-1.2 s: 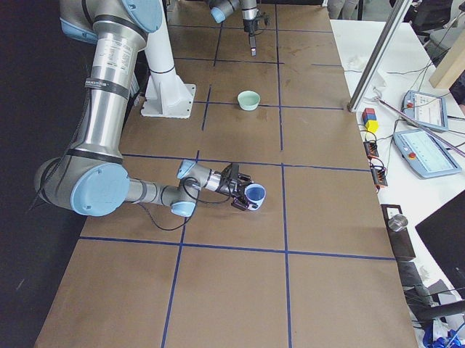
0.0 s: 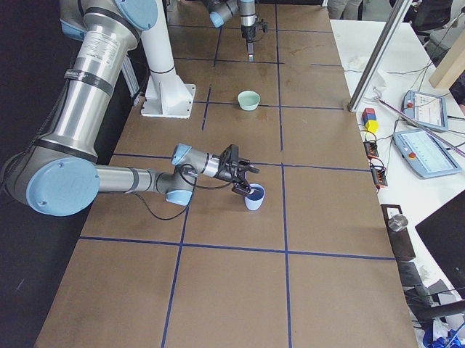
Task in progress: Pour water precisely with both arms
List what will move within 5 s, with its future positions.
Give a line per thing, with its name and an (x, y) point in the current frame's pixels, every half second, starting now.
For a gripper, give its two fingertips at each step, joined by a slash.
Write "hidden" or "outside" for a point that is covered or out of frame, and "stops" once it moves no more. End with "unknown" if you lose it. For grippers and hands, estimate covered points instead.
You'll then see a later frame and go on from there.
pale green bowl: (248, 101) (248, 101) (248, 101) (249, 101) (249, 100) (250, 89) (252, 71) (251, 59) (251, 47) (251, 40) (251, 40)
robot's left gripper: (251, 61)/(252, 66) (250, 74)/(252, 79) (247, 85)/(249, 92) (245, 92)/(248, 99) (246, 97)/(247, 99) (250, 88)/(250, 88) (252, 68)/(252, 68) (253, 51)/(253, 51) (252, 42)/(252, 42) stops
robot's right gripper: (260, 174)/(260, 192) (271, 177)/(273, 196) (284, 176)/(288, 198) (272, 177)/(278, 201) (266, 178)/(272, 203) (262, 179)/(268, 204) (250, 186)/(256, 210) (238, 196)/(246, 220) (236, 197)/(245, 221) (236, 196)/(245, 219) (237, 193)/(246, 217)

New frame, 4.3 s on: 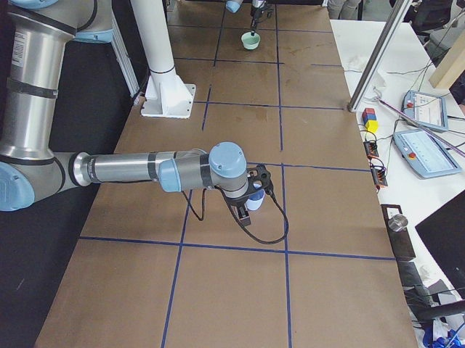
robot's left gripper: (252, 40)/(252, 40) (252, 40)/(252, 40) (257, 32)/(256, 34) (261, 13)/(261, 18) (255, 3)/(254, 7) outside/(251, 2) outside/(245, 1) stops
robot's right gripper: (236, 197)/(245, 221) (237, 194)/(246, 218) (237, 193)/(246, 216) (237, 192)/(246, 216) (240, 194)/(247, 218) (240, 197)/(247, 222) (238, 201)/(244, 226) (234, 209)/(240, 234) (232, 208)/(237, 232) (227, 205)/(232, 230) (219, 206)/(223, 231)

